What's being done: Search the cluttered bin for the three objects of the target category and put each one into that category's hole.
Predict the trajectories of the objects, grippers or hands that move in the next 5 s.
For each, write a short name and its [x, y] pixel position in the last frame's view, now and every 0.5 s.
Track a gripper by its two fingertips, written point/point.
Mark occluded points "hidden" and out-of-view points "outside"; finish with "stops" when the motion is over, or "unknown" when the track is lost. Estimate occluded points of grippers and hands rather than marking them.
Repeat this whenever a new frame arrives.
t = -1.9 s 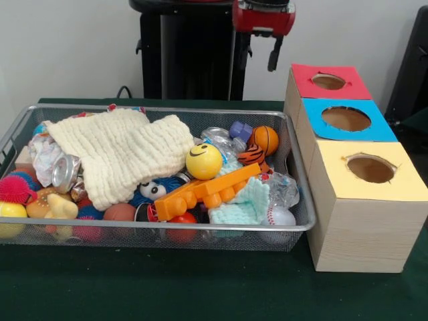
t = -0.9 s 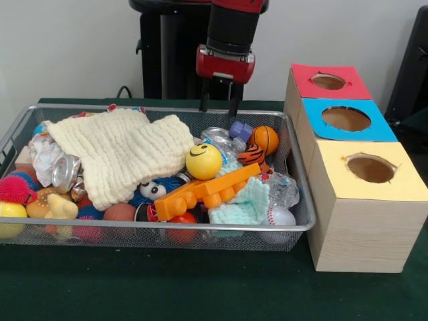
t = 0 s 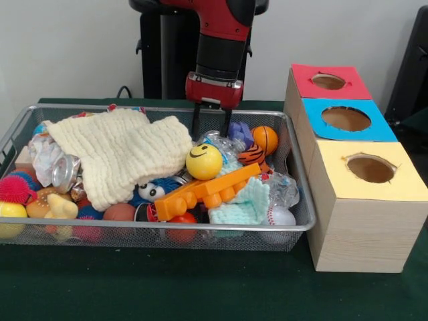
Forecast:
gripper: [216, 139]/[196, 135] [221, 143]/[200, 140] [224, 142]/[203, 139] [225, 120]/[205, 117] [222, 111]/[201, 108] [219, 125]/[197, 124] [237, 129]/[217, 130] [241, 137]/[221, 137] [245, 138]/[225, 139] [242, 137]/[222, 139] [228, 134]/[208, 136]

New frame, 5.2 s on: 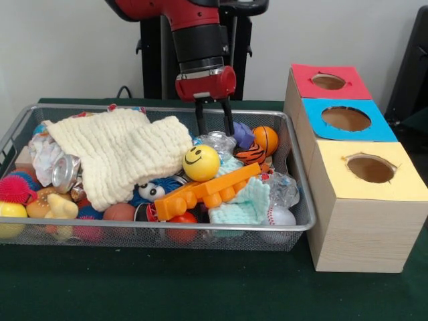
crushed clear plastic bottle with blue label: [213, 145] [217, 145] [219, 146] [222, 150] [224, 152] [227, 150] [229, 151] [229, 151] [229, 153] [229, 153] [225, 150]
gripper: [225, 135]/[206, 136] [234, 138]/[215, 140] [236, 143]/[217, 145] [246, 146]/[227, 148] [251, 151]/[233, 154] [256, 151]/[237, 155] [259, 151]/[240, 154] [263, 150]/[243, 153] [262, 155]/[243, 157] [261, 156]/[241, 158] [257, 158]/[238, 161]

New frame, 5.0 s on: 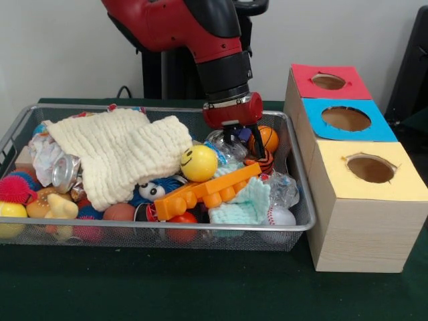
crushed clear plastic bottle with blue label: [225, 150] [217, 150] [213, 150] [212, 152] [211, 153] [211, 151] [209, 143] [226, 121] [251, 95] [271, 84] [274, 71]
yellow smiley face ball: [199, 163] [193, 165] [189, 165] [191, 165] [191, 165] [191, 165] [191, 165] [195, 165] stops
gripper: [257, 158]/[238, 161] [252, 161]/[232, 163] [244, 160]/[223, 161] [229, 161]/[208, 161] [221, 161]/[208, 161] [218, 161]/[210, 161] [217, 148]/[209, 148] [232, 120]/[224, 120] [249, 106]/[241, 105] [266, 92]/[257, 91] [264, 72]/[257, 69]

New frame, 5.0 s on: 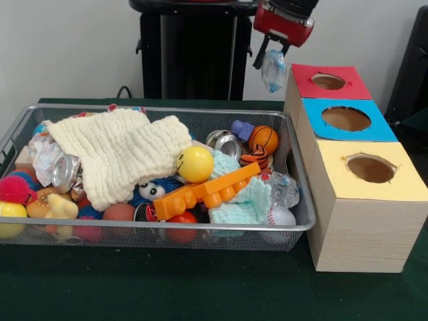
crushed clear plastic bottle with blue label: [274, 71] [263, 52] [267, 42] [291, 37] [310, 49] [327, 67] [327, 78] [309, 83] [306, 80] [317, 77] [319, 78]
gripper: [264, 72]/[257, 69] [250, 50]/[243, 46] [254, 43]/[248, 37] [275, 43]/[268, 37] [293, 55]/[287, 49] [314, 79]/[306, 74] [320, 96]/[311, 94] [306, 104]/[298, 103] [302, 100]/[294, 99] [315, 95]/[308, 94] [318, 96]/[310, 95]

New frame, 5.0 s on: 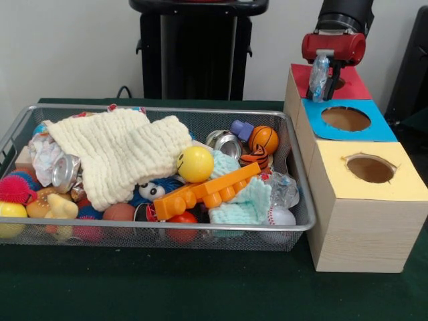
crushed clear plastic bottle with blue label: [319, 78] [321, 84] [330, 88] [347, 86] [362, 86] [362, 95] [360, 100] [352, 102] [349, 103] [336, 109] [329, 112]
gripper: [317, 96]/[310, 95] [319, 102]/[312, 101] [329, 107]/[321, 107] [350, 105]/[342, 105] [361, 106]/[353, 106] [362, 115]/[353, 115] [359, 119]/[351, 119] [352, 122]/[344, 122] [348, 123]/[340, 123] [346, 121]/[328, 119] [346, 116]/[325, 113]

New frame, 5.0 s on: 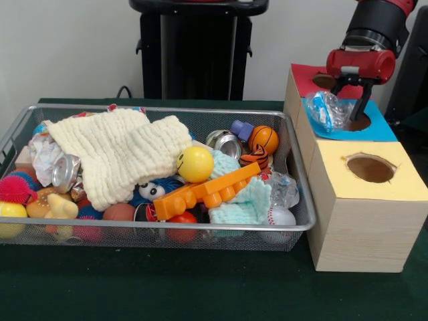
crushed clear plastic bottle with blue label: [329, 112] [327, 115] [327, 115] [330, 113] [338, 112] [341, 112] [339, 112] [341, 113] [344, 117] hidden hidden
gripper: [346, 116]/[325, 113] [345, 115]/[323, 112] [343, 117]/[322, 113] [345, 117]/[324, 113] [353, 116]/[332, 112] [357, 112]/[336, 107] [356, 112]/[335, 107] [355, 111]/[335, 105] [350, 103]/[331, 95] [347, 101]/[329, 91] [326, 95]/[307, 85]

